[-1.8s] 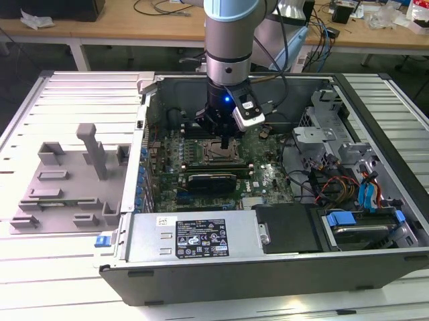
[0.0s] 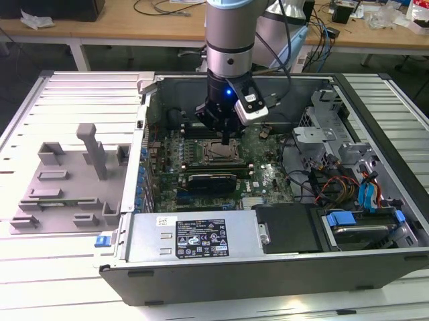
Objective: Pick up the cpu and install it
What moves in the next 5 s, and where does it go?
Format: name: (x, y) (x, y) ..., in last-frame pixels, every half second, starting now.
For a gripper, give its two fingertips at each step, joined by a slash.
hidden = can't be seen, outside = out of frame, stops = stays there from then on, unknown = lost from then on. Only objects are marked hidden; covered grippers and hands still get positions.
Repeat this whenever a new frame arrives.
gripper: (226, 144)/(226, 144) (227, 148)/(226, 148) (228, 154)/(227, 154) (226, 156)/(226, 156) (222, 157)/(222, 157) (215, 160)/(215, 160) (209, 163)/(208, 163) (208, 164)/(208, 164) stops

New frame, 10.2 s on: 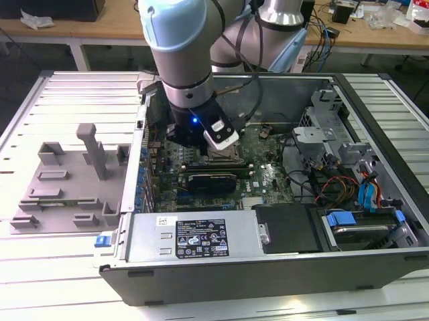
gripper: (205, 155)/(205, 155) (206, 145)/(206, 145) (205, 146)/(204, 146) (213, 146)/(212, 146) (216, 155)/(215, 155) (212, 156)/(212, 156) (205, 160)/(205, 160) (207, 163)/(207, 163) stops

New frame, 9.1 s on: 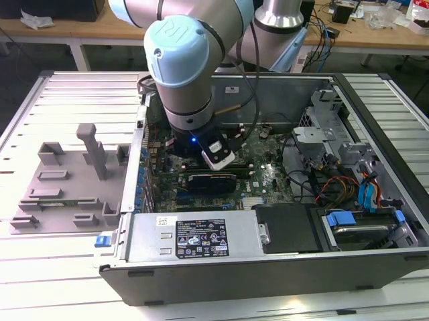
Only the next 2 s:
gripper: (202, 162)/(202, 162) (203, 156)/(203, 156) (209, 157)/(209, 157) (216, 152)/(216, 152) (218, 151)/(218, 152)

